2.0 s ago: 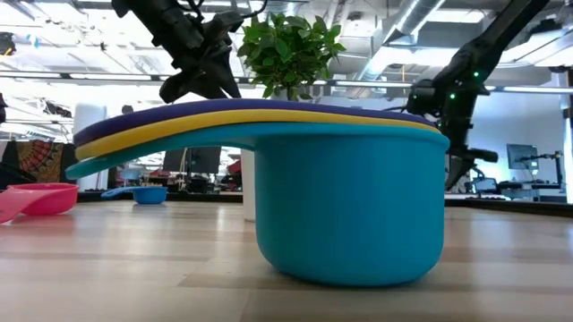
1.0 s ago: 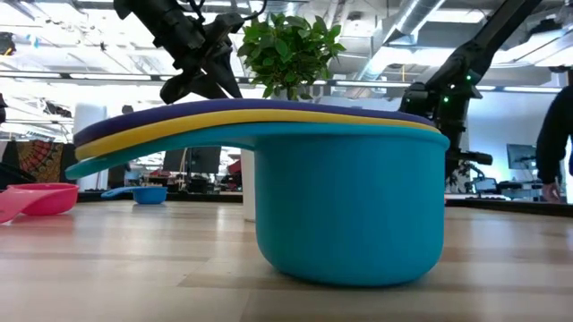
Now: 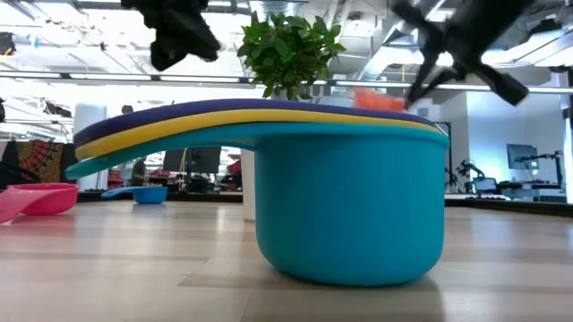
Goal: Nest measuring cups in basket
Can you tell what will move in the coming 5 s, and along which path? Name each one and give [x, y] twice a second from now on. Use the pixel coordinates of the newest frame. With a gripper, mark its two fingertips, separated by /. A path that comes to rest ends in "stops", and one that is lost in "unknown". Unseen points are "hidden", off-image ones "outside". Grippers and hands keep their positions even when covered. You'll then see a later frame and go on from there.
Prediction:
orange measuring cup: [379, 107] [299, 53] [265, 25] [255, 28] [240, 2] [297, 16] [296, 57] [298, 129] stops
robot's left gripper: [223, 49]/[225, 42] [250, 12]/outside [256, 13]/outside [267, 47]/[268, 39] [267, 8]/[267, 7] [340, 44]/[340, 42] [353, 88]/[353, 83] [355, 100]/[354, 81] [311, 22]/[311, 9] [187, 42]/[185, 32] [139, 27]/[138, 17]
robot's right gripper: [398, 101]/[398, 101] [334, 46]/[334, 46] [299, 14]/[299, 14] [290, 9]/[291, 10] outside outside outside outside outside outside outside

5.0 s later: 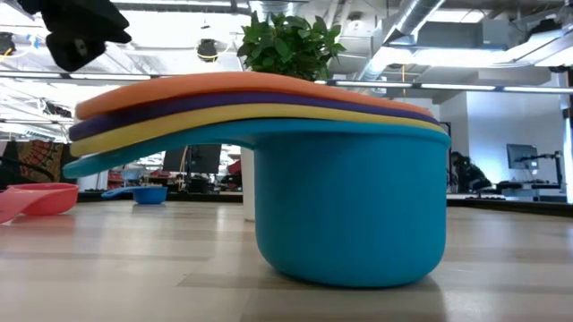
blue measuring cup: [143, 194] [143, 194] [143, 194] [143, 194] [143, 194] [143, 194] [143, 194] [143, 194] [143, 194] [144, 192] [149, 183]
robot's left gripper: [139, 27]/[138, 17] [145, 44]/[145, 37] [139, 71]/[141, 65] [79, 114]/[83, 109] [44, 135]/[51, 132] [78, 139]/[87, 136] [141, 149]/[147, 147] [166, 169]/[179, 165] [145, 181]/[155, 182] [143, 192]/[145, 193] [146, 176]/[146, 176]
robot's right gripper: outside outside [220, 30]/[227, 42] [176, 71]/[182, 84] [144, 60]/[160, 86] [203, 78]/[219, 95] [241, 62]/[254, 79] [267, 82]/[283, 95] [272, 85]/[289, 97] [271, 85]/[288, 96] [270, 79]/[285, 91]

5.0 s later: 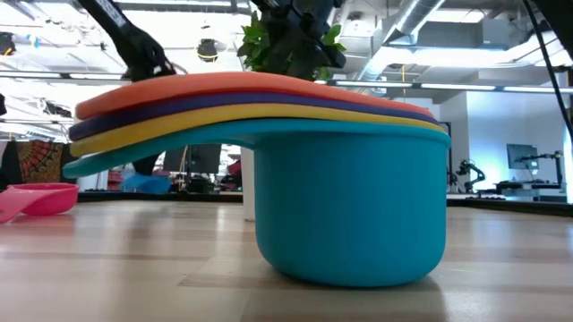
blue measuring cup: [149, 183] [166, 152] hidden hidden [124, 56] [206, 21] [295, 17] [332, 38] [310, 103] [303, 122] [302, 123]
robot's left gripper: [146, 176]/[146, 176] [158, 139]/[158, 139] [165, 108]/[165, 108] [156, 87]/[156, 86] [163, 84]/[163, 84] outside [328, 12]/[328, 12] [363, 50]/[363, 50] [334, 79]/[337, 73] [300, 95]/[319, 63] [213, 143]/[218, 133]
robot's right gripper: [270, 79]/[285, 91] [298, 42]/[308, 53] [339, 46]/[348, 58] outside outside outside outside outside outside outside outside

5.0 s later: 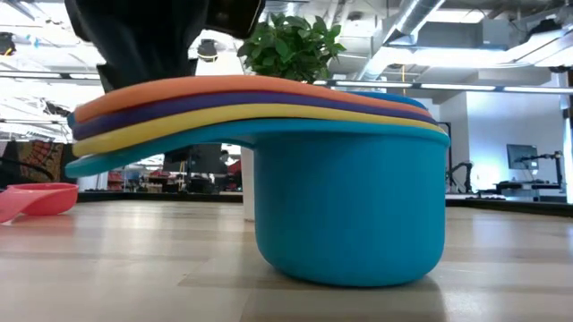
teal measuring cup: [323, 196] [323, 196] [297, 194] stops
yellow measuring cup: [309, 168] [309, 168] [285, 170] [290, 168] [295, 167] stops
purple measuring cup: [304, 151] [304, 151] [280, 155] [286, 151] [293, 150] stops
orange measuring cup: [297, 134] [297, 134] [276, 140] [282, 133] [290, 132] stops
blue measuring cup: [302, 123] [302, 123] [273, 129] [273, 112] [280, 108] stops
pink measuring cup: [36, 200] [36, 200] [36, 200] [36, 200] [36, 200] [36, 200] [34, 200] [27, 201] [20, 202] [14, 202] [15, 203]
robot's left gripper: [213, 143]/[218, 133] [261, 65]/[266, 43] [220, 119]/[223, 114] [237, 135]/[241, 118] [163, 101]/[163, 94] [156, 128]/[160, 127] [112, 140]/[125, 141] [84, 149]/[104, 155] [35, 186]/[54, 193] [59, 167]/[77, 169] [36, 173]/[57, 171]
robot's right gripper: outside [516, 110]/[558, 153] [429, 117]/[466, 151] [413, 115]/[451, 149] [462, 19]/[489, 58] [448, 56]/[458, 61] [437, 98]/[443, 110] [421, 126]/[435, 145] [400, 127]/[416, 150] [392, 124]/[409, 149] [386, 123]/[402, 147]

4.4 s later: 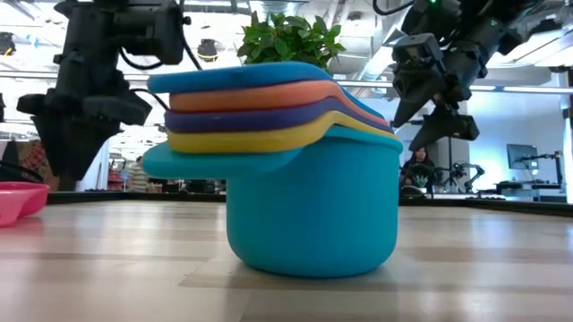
pink measuring cup: [14, 202] [15, 202] [16, 203] [16, 203] [16, 203] [66, 187] [155, 117] [210, 74] [242, 60] [273, 39] [303, 17]
robot's left gripper: [63, 171]/[79, 174] [48, 161]/[68, 160] [26, 182]/[48, 180] [29, 167]/[51, 163] outside/[13, 187] [52, 195]/[54, 194] [178, 120]/[178, 120] [233, 105]/[233, 105] [280, 88]/[280, 88] [318, 72]/[318, 72] [329, 42]/[329, 42]
robot's right gripper: [394, 125]/[410, 149] [389, 123]/[406, 148] [382, 121]/[399, 146] [382, 121]/[399, 146] [381, 121]/[400, 146] [382, 122]/[401, 146] [382, 129]/[395, 149] [384, 129]/[397, 149] [386, 126]/[406, 147] [406, 131]/[434, 151] [410, 121]/[440, 145]

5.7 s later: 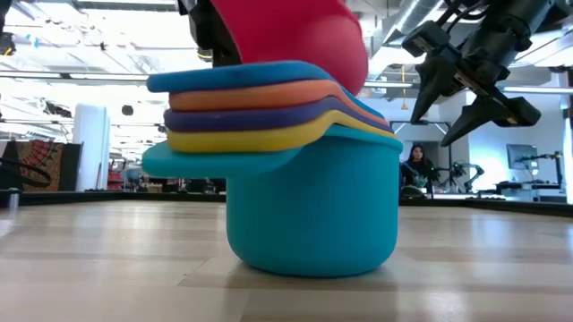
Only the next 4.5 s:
yellow measuring cup: [295, 167] [295, 167] [302, 168] [309, 169] [314, 170] stops
purple measuring cup: [293, 150] [292, 150] [300, 151] [309, 152] [315, 152] stops
orange measuring cup: [290, 132] [289, 131] [300, 132] [310, 132] [319, 132] stops
blue measuring cup: [280, 108] [278, 106] [296, 107] [315, 108] [329, 109] stops
pink measuring cup: [300, 46] [300, 50] [321, 62] [341, 73] [358, 82] stops
robot's left gripper: [337, 104]/[338, 103] [338, 117]/[341, 111] [308, 116]/[320, 94] [211, 37]/[220, 19] outside outside outside outside [65, 15]/[65, 14] outside
robot's right gripper: [413, 120]/[443, 145] [415, 120]/[446, 145] [418, 117]/[446, 143] [429, 100]/[453, 132] [414, 46]/[440, 101] outside/[394, 56] outside/[398, 38] outside/[406, 32] outside/[417, 37] outside

